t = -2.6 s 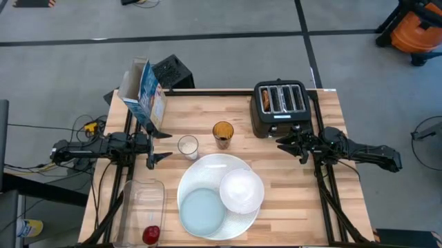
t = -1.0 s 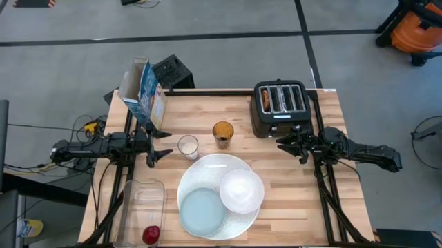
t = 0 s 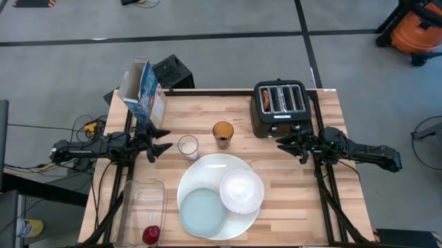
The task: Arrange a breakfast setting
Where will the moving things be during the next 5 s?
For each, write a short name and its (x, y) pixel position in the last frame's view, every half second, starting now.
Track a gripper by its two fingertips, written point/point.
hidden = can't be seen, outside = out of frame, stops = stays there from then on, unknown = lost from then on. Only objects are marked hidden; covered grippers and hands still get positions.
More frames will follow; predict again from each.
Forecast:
robot's left gripper: (171, 133)/(173, 144) (169, 129)/(172, 139) (172, 136)/(172, 145) (172, 138)/(172, 146) (172, 139)/(166, 149) (170, 139)/(162, 146) (159, 133)/(151, 144) (156, 130)/(156, 138) (154, 134)/(160, 137) (149, 135)/(158, 137) (135, 126)/(146, 129)

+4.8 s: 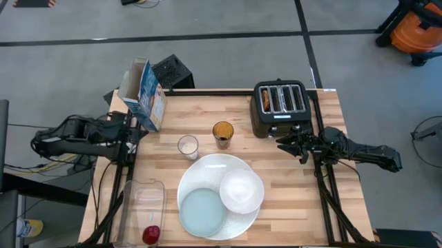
robot's left gripper: (140, 129)/(149, 132) (134, 123)/(147, 125) (131, 119)/(146, 119) (134, 117)/(150, 117) (139, 117)/(155, 118) (138, 115)/(154, 116) (134, 111)/(151, 112) (135, 111)/(152, 110) (133, 109)/(150, 107) stops

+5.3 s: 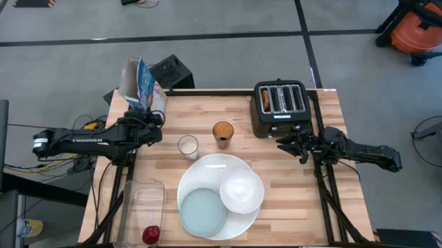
blue cereal box: (143, 95) (147, 95) (151, 96) (148, 95) (146, 96) (151, 96) (155, 96) (159, 95) (164, 89) (163, 87) (160, 98)
robot's left gripper: (140, 109)/(149, 108) (143, 108)/(150, 108) (145, 108)/(151, 108) (142, 106)/(148, 107) (139, 105)/(145, 106) (142, 106)/(148, 107) (144, 106)/(150, 108) (150, 104)/(154, 106) (152, 98)/(155, 101) (150, 96)/(152, 100) (147, 103)/(149, 108)

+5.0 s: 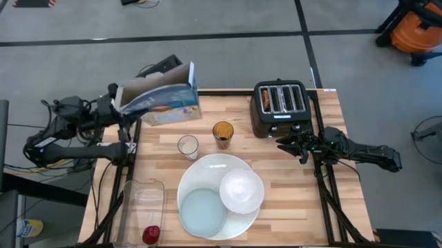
blue cereal box: (160, 98) (170, 113) (181, 117) (191, 126) (192, 144) (190, 164) (191, 175) (193, 184) (190, 192) (186, 200) (191, 206)
robot's left gripper: (147, 103)/(149, 108) (156, 114)/(156, 119) (162, 109)/(162, 115) (170, 117)/(169, 123) (176, 134)/(175, 139) (181, 156)/(180, 160) (187, 165)/(187, 170) (191, 172)/(192, 176) (187, 179)/(188, 182) (183, 185)/(184, 188) (188, 191)/(190, 193)

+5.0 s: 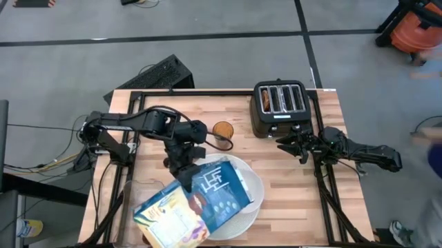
blue cereal box: (191, 206) (197, 207) (200, 209) (211, 200) (207, 204) (203, 207) (207, 207) (211, 206) (209, 207) stops
robot's left gripper: (188, 191)/(190, 193) (192, 195)/(195, 196) (197, 196)/(202, 196) (204, 187)/(209, 185) (202, 189)/(206, 189) (199, 194)/(203, 193) (204, 194)/(207, 193) stops

